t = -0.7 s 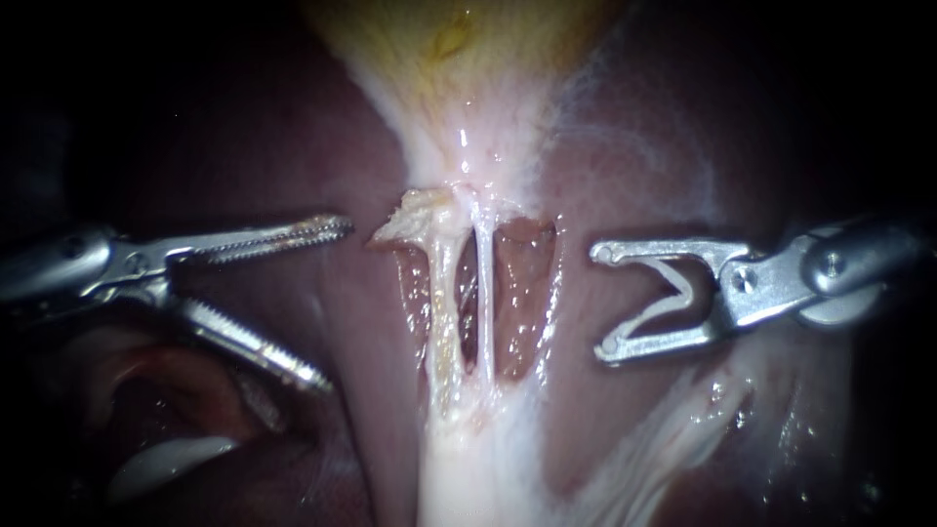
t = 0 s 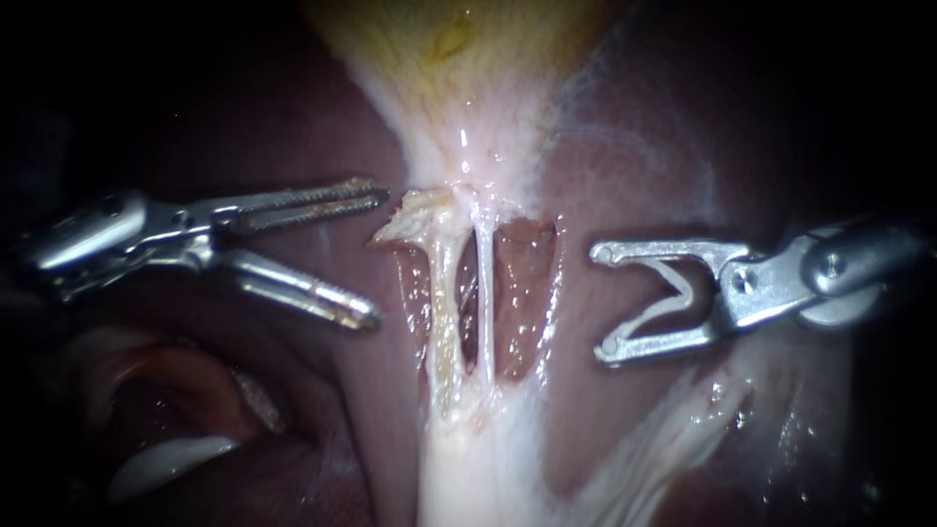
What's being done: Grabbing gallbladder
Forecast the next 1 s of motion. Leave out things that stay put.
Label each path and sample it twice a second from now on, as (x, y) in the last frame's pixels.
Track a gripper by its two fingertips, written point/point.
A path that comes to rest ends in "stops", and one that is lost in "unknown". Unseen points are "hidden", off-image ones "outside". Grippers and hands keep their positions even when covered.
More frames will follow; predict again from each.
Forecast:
left gripper: (387, 195)/(378, 322) (419, 184)/(425, 262) (403, 200)/(404, 227)

